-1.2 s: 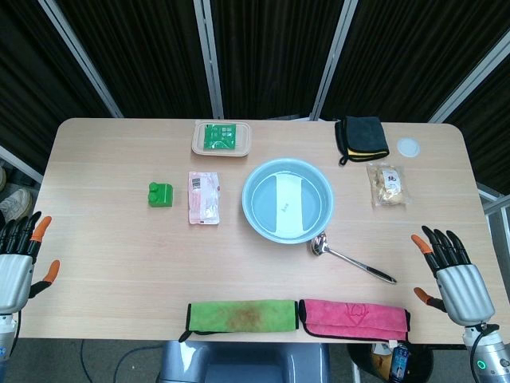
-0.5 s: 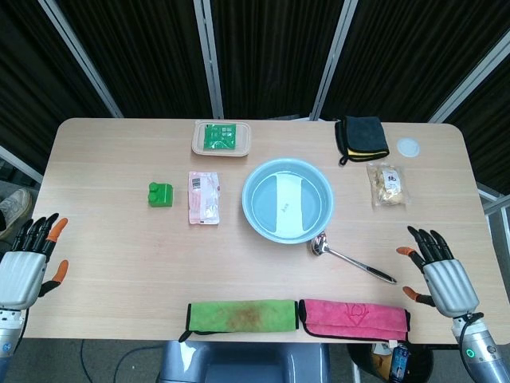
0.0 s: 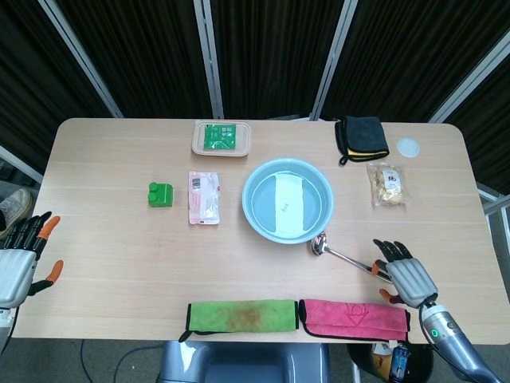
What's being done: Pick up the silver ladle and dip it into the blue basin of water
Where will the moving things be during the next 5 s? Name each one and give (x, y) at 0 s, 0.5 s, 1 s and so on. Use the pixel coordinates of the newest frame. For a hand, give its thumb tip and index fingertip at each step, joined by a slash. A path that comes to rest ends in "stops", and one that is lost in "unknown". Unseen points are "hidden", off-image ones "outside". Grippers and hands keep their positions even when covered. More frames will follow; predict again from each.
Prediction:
silver ladle: (351, 260) (351, 260) (351, 260) (351, 260) (351, 260) (351, 260) (350, 261) (350, 269) (351, 275) (353, 275) (360, 273)
left robot hand: (61, 261)/(58, 217) (55, 259)/(48, 214) (57, 263)/(46, 212) (54, 258)/(39, 208) stops
right robot hand: (381, 290)/(374, 272) (371, 278)/(366, 263) (375, 272)/(369, 257) (371, 273)/(365, 258) (368, 273)/(362, 258) (365, 273)/(359, 257) (363, 272)/(359, 261) (364, 273)/(362, 265) (368, 274)/(366, 267) (374, 273)/(372, 267) (382, 272)/(380, 266)

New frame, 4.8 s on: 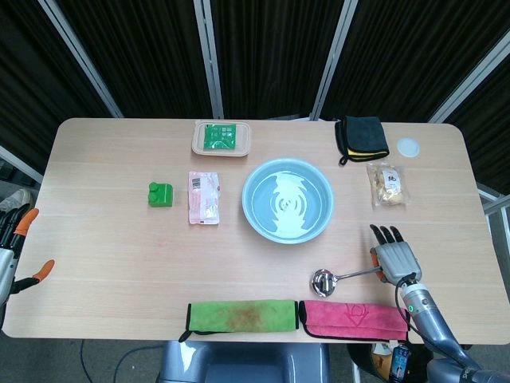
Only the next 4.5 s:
silver ladle: (355, 274) (369, 271) (379, 257) (367, 232) (332, 216) (319, 209) (309, 214) (305, 213) (307, 207) (311, 204)
left robot hand: (53, 261)/(37, 210) (54, 263)/(40, 211) (57, 264)/(42, 212) (55, 262)/(39, 210) (48, 257)/(30, 205) (44, 253)/(24, 202) stops
right robot hand: (378, 273)/(376, 266) (391, 271)/(389, 264) (405, 258)/(402, 251) (393, 232)/(390, 225) (356, 214)/(352, 208) (342, 205)/(338, 200) (332, 211)/(329, 205) (326, 211)/(323, 206) (327, 208)/(324, 202) (331, 205)/(328, 199)

